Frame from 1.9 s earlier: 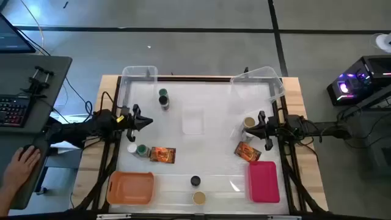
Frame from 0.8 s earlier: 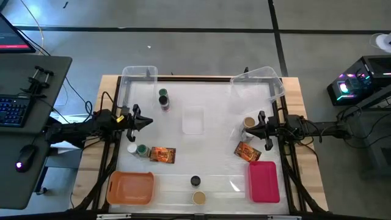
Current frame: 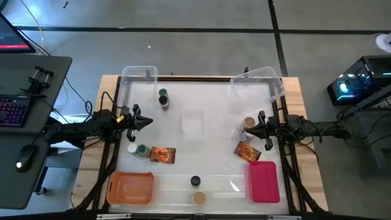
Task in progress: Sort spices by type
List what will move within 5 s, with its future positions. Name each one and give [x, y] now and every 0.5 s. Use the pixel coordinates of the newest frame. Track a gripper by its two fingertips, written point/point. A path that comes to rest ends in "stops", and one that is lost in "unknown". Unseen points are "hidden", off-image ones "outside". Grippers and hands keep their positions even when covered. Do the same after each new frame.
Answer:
white-capped spice jar: [247, 136] [247, 136] [247, 136] [247, 136] [247, 136] [247, 136] hidden hidden hidden hidden [210, 92]
robot's right gripper: [246, 131]/[246, 131] [245, 126]/[245, 126] [257, 114]/[257, 114] [251, 119]/[251, 117] [255, 131]/[264, 126] [247, 135]/[258, 133] [243, 136]/[254, 135] [245, 135]/[255, 134] [246, 137]/[253, 137] [232, 134]/[239, 133] [206, 96]/[207, 98]

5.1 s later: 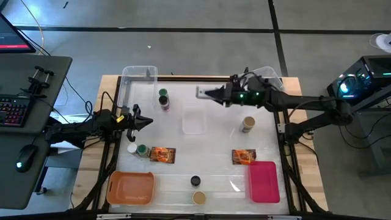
white-capped spice jar: [210, 92] [214, 95] [217, 83] [220, 69] [229, 80] [247, 83] [255, 85] [252, 89] stops
robot's right gripper: [205, 92]/[206, 95] [218, 88]/[212, 87] [218, 72]/[213, 74] [220, 68]/[216, 69] [233, 73]/[238, 75] [252, 82]/[259, 83] [252, 90]/[258, 88] [249, 92]/[255, 89] [247, 93]/[254, 90] [249, 91]/[256, 89] [254, 72]/[262, 68]

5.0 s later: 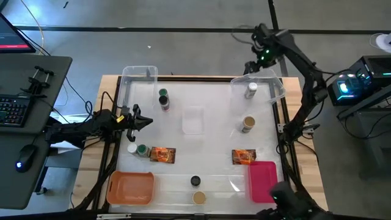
robot's left gripper: [153, 121]/[153, 121] [153, 120]/[153, 120] [148, 109]/[148, 109] [141, 100]/[141, 100] [164, 117]/[162, 124] [185, 144]/[179, 153] [185, 146]/[180, 156] [183, 149]/[175, 163] [194, 152]/[185, 169] [198, 168]/[187, 183] [202, 172]/[191, 186]
robot's right gripper: [254, 72]/[262, 68] [232, 68]/[238, 66] [205, 83]/[210, 80] [191, 104]/[195, 98] [218, 81]/[222, 74] [235, 83]/[239, 77] [236, 87]/[241, 79] [236, 87]/[241, 79] [237, 87]/[241, 80] [238, 97]/[243, 91] [246, 106]/[252, 100]

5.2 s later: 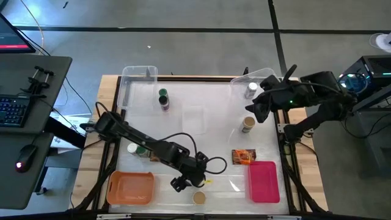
black-capped red spice jar: hidden hidden hidden hidden hidden [197, 120] [196, 109] [194, 92] [194, 120] [191, 137] [193, 134]
robot's left gripper: [203, 172]/[191, 185] [204, 176]/[193, 189] [202, 177]/[193, 187] [200, 178]/[194, 183] [199, 136]/[197, 144] [193, 116]/[192, 121] [189, 95]/[189, 92] [190, 92]/[189, 90] [192, 120]/[192, 129] [186, 146]/[182, 146] [189, 124]/[190, 132]

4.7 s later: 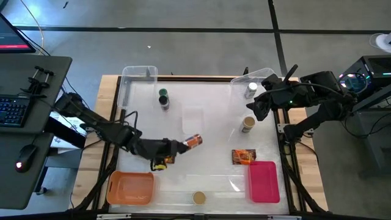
black-capped red spice jar: [191, 143] [195, 128] [187, 129] [182, 130] hidden hidden [141, 82] [143, 80] [143, 82] [142, 85] [143, 87]
robot's left gripper: [189, 147]/[185, 147] [190, 121]/[192, 127] [189, 128]/[193, 128] [176, 113]/[181, 118] [172, 101]/[177, 106] [138, 62]/[145, 63] [135, 80]/[141, 80] [137, 77]/[144, 76] [138, 79]/[144, 79] stops
robot's right gripper: [247, 106]/[254, 100] [247, 106]/[254, 100] [247, 104]/[254, 99] [247, 105]/[254, 99] [247, 104]/[254, 100] [246, 99]/[254, 96] [239, 92]/[247, 85] [235, 84]/[243, 79] stops

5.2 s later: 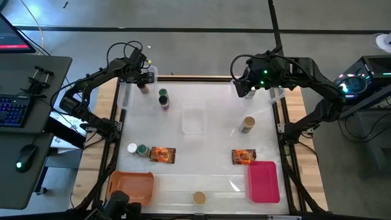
robot's left gripper: [136, 81]/[145, 81] [136, 75]/[146, 76] [147, 62]/[157, 63] [183, 112]/[186, 123] [186, 152]/[181, 167] [193, 182]/[185, 195] [204, 190]/[198, 203] [207, 192]/[202, 207] [207, 194]/[200, 208] [209, 191]/[204, 208] [211, 194]/[207, 212]
robot's right gripper: [234, 83]/[242, 78] [233, 83]/[241, 79] [233, 83]/[241, 78] [232, 84]/[240, 79] [231, 91]/[237, 84] [235, 113]/[240, 106] [236, 114]/[241, 107] stops

